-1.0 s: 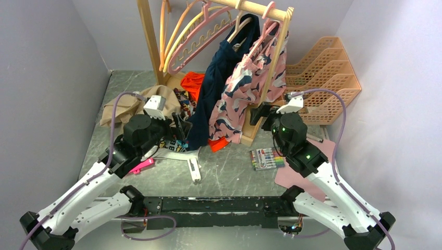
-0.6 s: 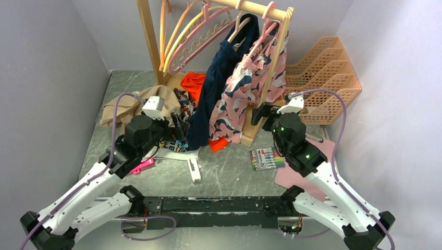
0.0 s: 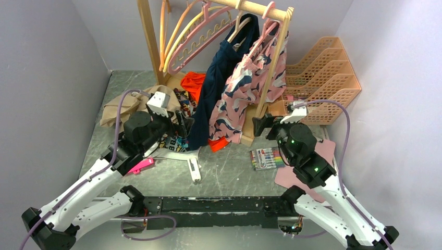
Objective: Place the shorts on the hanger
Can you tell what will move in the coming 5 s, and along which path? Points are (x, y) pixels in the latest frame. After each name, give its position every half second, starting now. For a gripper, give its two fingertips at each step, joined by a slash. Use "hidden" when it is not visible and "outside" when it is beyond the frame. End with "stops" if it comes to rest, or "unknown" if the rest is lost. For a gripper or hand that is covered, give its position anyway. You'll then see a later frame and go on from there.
robot's left gripper: (174, 113)/(193, 119) (192, 95)/(206, 104) (187, 95)/(196, 100) (171, 71)/(190, 85) (199, 62)/(214, 74) (207, 69)/(209, 71) (200, 70)/(200, 70) (190, 70)/(202, 79) (200, 40)/(214, 52) (221, 43)/(231, 53) (226, 47)/(226, 48)
robot's right gripper: (254, 117)/(275, 117) (248, 123)/(268, 120) (249, 125)/(269, 122) (250, 125)/(270, 121) (250, 124)/(269, 120) (250, 124)/(270, 120) (250, 124)/(270, 120) (250, 124)/(270, 120) (252, 123)/(272, 119) stops

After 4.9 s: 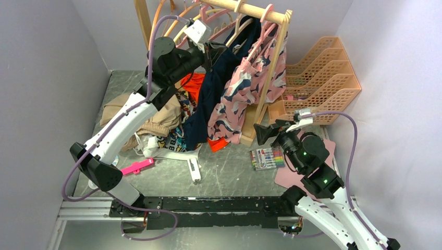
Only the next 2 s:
robot's left gripper: (226, 47)/(226, 48) (219, 47)/(219, 47) (209, 50)/(217, 57) (189, 53)/(209, 71) (148, 120)/(169, 118)
robot's right gripper: (255, 123)/(276, 119) (255, 123)/(275, 119) (254, 123)/(274, 119) (253, 122)/(274, 118) (266, 117)/(287, 125)

